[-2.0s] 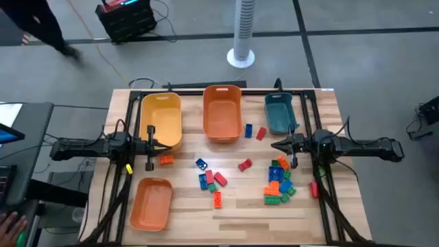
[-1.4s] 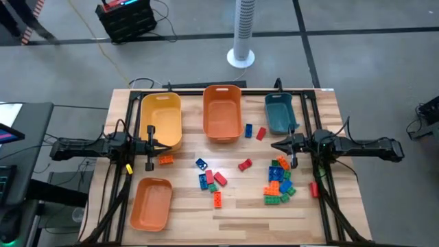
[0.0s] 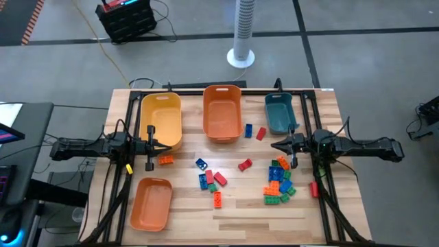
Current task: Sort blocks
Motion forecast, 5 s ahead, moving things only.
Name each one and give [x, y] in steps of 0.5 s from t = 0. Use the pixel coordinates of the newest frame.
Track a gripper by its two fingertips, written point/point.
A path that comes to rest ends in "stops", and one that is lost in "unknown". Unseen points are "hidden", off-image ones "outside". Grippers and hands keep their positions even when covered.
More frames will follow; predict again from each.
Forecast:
robot's left gripper: [173, 149]/[173, 149] [173, 149]/[173, 149] [173, 149]/[173, 149] [173, 147]/[173, 147] [171, 144]/[171, 144] [179, 132]/[179, 132] [198, 148]/[198, 148] [198, 156]/[197, 160] [200, 158]/[197, 165] [203, 157]/[201, 164] [208, 155]/[205, 162]
robot's right gripper: [271, 147]/[271, 145] [271, 147]/[271, 145] [271, 146]/[271, 145] [272, 145]/[272, 144] [272, 148]/[272, 147] [275, 134]/[275, 133] [272, 143]/[272, 142] [257, 151]/[257, 149] [248, 161]/[250, 155] stops

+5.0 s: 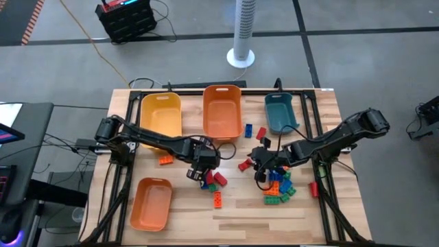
small blue block: hidden hidden hidden hidden hidden hidden [191, 120] [180, 122] [160, 125] [156, 126] [156, 126]
robot's left gripper: [208, 155]/[205, 162] [207, 157]/[203, 165] [206, 155]/[200, 166] [204, 158]/[198, 169] [200, 161]/[197, 166] [205, 157]/[203, 163] [204, 132]/[204, 138] [164, 117]/[167, 121] [163, 115]/[170, 124] [196, 147]/[197, 160] [202, 181]/[199, 193]

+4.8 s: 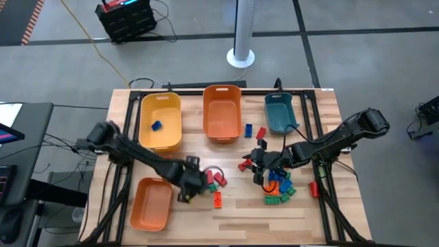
robot's left gripper: [198, 174]/[195, 187] [200, 185]/[197, 198] [194, 174]/[188, 185] [197, 171]/[186, 176] [198, 173]/[186, 175] [193, 172]/[188, 173] [201, 162]/[196, 165] [176, 117]/[176, 123] [154, 120]/[158, 127] [172, 111]/[176, 121] [199, 151]/[199, 164]

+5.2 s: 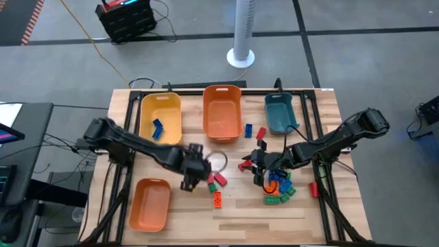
red rectangular block: [209, 177] hidden hidden hidden hidden hidden hidden [227, 133] stops
robot's left gripper: [201, 162]/[199, 175] [205, 171]/[200, 182] [214, 174]/[207, 181] [211, 173]/[204, 179] [202, 171]/[198, 176] [214, 157]/[211, 162] [225, 114]/[224, 120] [224, 116]/[223, 125] [220, 126]/[218, 138] [202, 135]/[202, 146] [197, 131]/[198, 143]
robot's right gripper: [242, 168]/[243, 160] [242, 167]/[243, 160] [247, 167]/[249, 160] [246, 167]/[248, 160] [246, 167]/[248, 160] [246, 168]/[247, 161] [245, 168]/[247, 161] [246, 168]/[247, 161] [249, 162]/[251, 154] [248, 162]/[252, 155] [247, 165]/[250, 159]

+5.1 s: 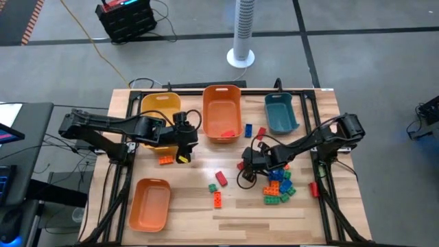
red arch block: [244, 165] [238, 157] [228, 135] [222, 117] [217, 114] [217, 114] [219, 114] [221, 115] [223, 117] [221, 116] [219, 116]
long blue block: [248, 130] [248, 130] [248, 130] [248, 130] [248, 130] [248, 130] hidden hidden hidden [250, 141] [250, 141]
robot's left gripper: [197, 131]/[198, 143] [195, 132]/[196, 143] [195, 132]/[196, 143] [194, 132]/[195, 143] [193, 133]/[194, 144] [193, 134]/[194, 145] [193, 134]/[194, 146] [192, 135]/[193, 146] stops
robot's right gripper: [247, 164]/[249, 160] [245, 158]/[246, 157] [230, 126]/[230, 125] [226, 118]/[227, 114] [244, 124]/[247, 116] [249, 132]/[253, 124] [248, 135]/[250, 127] [250, 147]/[252, 138] [249, 128]/[253, 120] [243, 113]/[248, 105] [250, 124]/[254, 116]

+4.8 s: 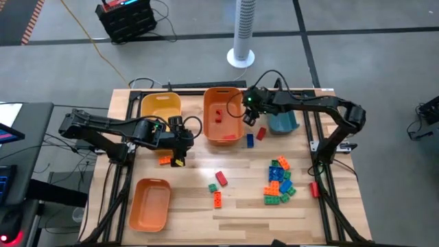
long blue block: [250, 141] [250, 141] [250, 141] hidden hidden hidden hidden hidden [256, 154] [238, 154] [226, 156]
robot's left gripper: [190, 136]/[191, 147] [189, 138]/[190, 150] [189, 140]/[189, 152] [188, 140]/[188, 152] [188, 141]/[189, 152] [188, 141]/[188, 152] [187, 142]/[188, 153] [187, 142]/[188, 153] [187, 147]/[187, 158] [202, 149]/[200, 160] [214, 153]/[210, 161]
robot's right gripper: [248, 112]/[252, 105] [251, 141]/[254, 133] [250, 144]/[253, 135] [254, 158]/[257, 149] [252, 160]/[257, 152] [253, 162]/[259, 154] [253, 164]/[259, 157] [254, 165]/[258, 159] [253, 160]/[255, 156] [236, 156]/[237, 152] [225, 160]/[224, 157]

